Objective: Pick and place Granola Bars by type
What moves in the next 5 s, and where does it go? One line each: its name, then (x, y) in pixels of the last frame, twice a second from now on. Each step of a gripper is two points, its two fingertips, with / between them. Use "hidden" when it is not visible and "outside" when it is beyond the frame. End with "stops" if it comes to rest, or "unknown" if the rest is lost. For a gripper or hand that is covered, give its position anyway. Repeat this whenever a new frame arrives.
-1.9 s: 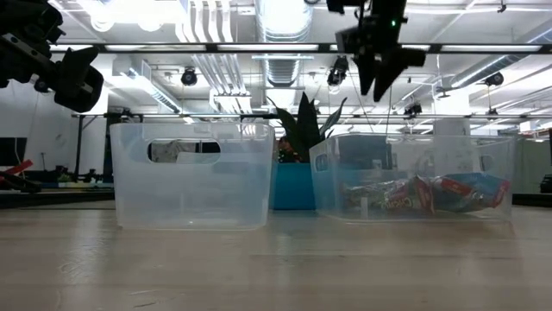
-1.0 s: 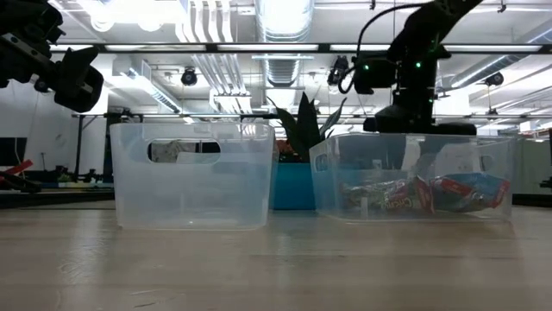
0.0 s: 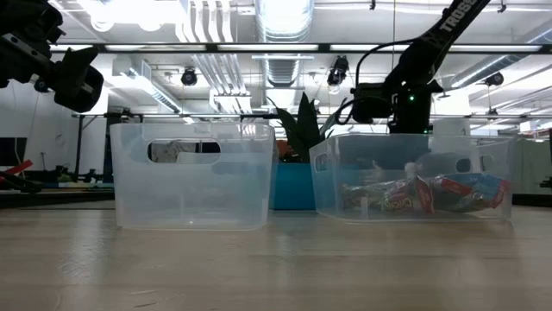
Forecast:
blue and red Clif granola bar: hidden hidden hidden (363, 108) (351, 64) (363, 37) (363, 32) (343, 83) (347, 139) (365, 179) (375, 195)
robot's right gripper: (415, 206)/(397, 200) (408, 201)/(407, 201) (406, 174)/(406, 174) (363, 110)/(363, 110) (357, 73)/(357, 73) (368, 44)/(368, 45) (376, 33)/(376, 33) (344, 89)/(344, 90) (348, 146)/(349, 146) (354, 179)/(355, 179) (365, 203)/(366, 203)

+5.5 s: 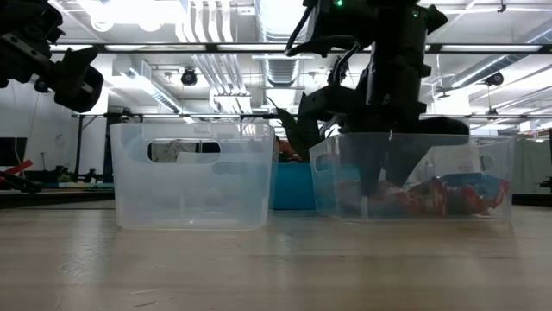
robot's right gripper: (369, 195)/(386, 197) (343, 138)/(355, 145) (347, 68)/(349, 81) (436, 9)/(407, 33) outside outside outside outside outside outside outside

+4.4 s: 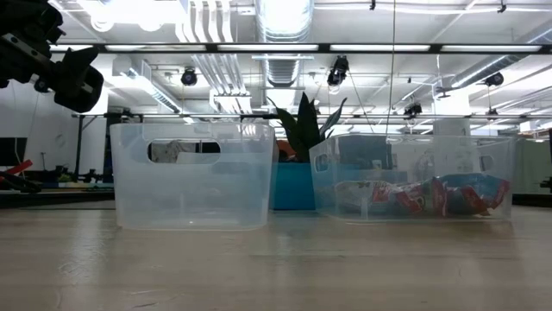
grey-blue wrapped granola bar: hidden hidden hidden hidden hidden hidden hidden (341, 125) (336, 138) (333, 150) (330, 163)
robot's right gripper: outside outside outside outside outside (339, 46)/(341, 48) (324, 89)/(326, 91) (343, 126)/(345, 127) (329, 144)/(332, 145) (328, 148)/(331, 148) (334, 170)/(337, 170)

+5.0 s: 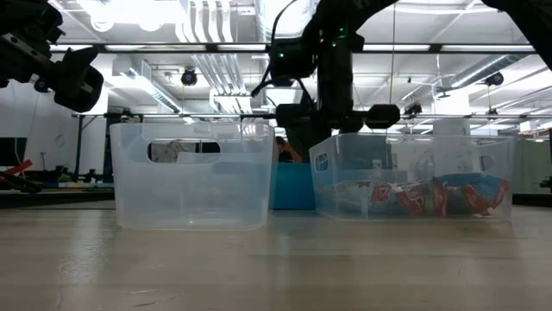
grey-blue wrapped granola bar: (330, 163) (328, 177) (328, 182) hidden hidden hidden hidden hidden hidden hidden hidden
robot's right gripper: (334, 170)/(337, 170) (330, 184)/(333, 184) (328, 182)/(344, 182) (304, 146)/(323, 148) (299, 102)/(312, 110) (329, 100)/(325, 107) (392, 125)/(381, 127) (397, 145)/(387, 144) (387, 164)/(376, 161) (378, 181)/(368, 178) (384, 194)/(372, 189)

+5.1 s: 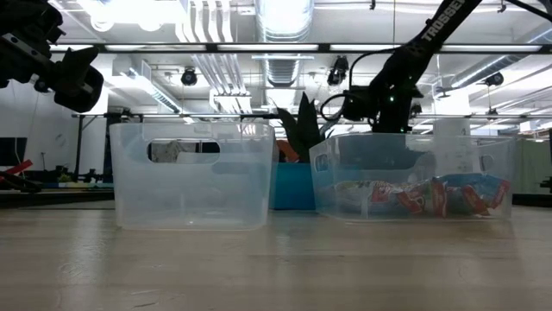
long blue granola bar: hidden hidden hidden hidden hidden hidden hidden hidden (412, 154) (420, 126) (428, 81)
robot's right gripper: (387, 197)/(374, 192) (378, 197)/(373, 195) (379, 200)/(379, 200) (375, 192)/(374, 191) (380, 186)/(372, 181) (375, 193)/(365, 188) (374, 204)/(366, 199) (370, 190)/(370, 189) (388, 167)/(388, 167) (403, 133)/(403, 133) (411, 85)/(411, 86)

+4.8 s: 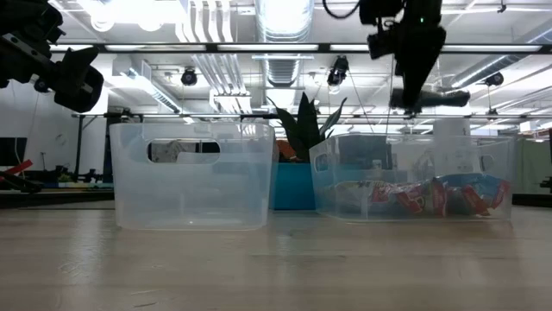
long blue granola bar: (429, 98) (428, 56) (399, 27) (329, 30) (271, 60) (236, 102) (231, 137) (226, 171) (223, 192) stops
robot's right gripper: (408, 106)/(408, 106) (411, 53)/(411, 54) (375, 33)/(376, 33) (300, 30)/(300, 31) (247, 54)/(248, 54) (210, 102)/(210, 103) (203, 154)/(203, 154) (203, 181)/(204, 182) (200, 168)/(208, 170) (194, 109)/(202, 116) (145, 45)/(153, 57)

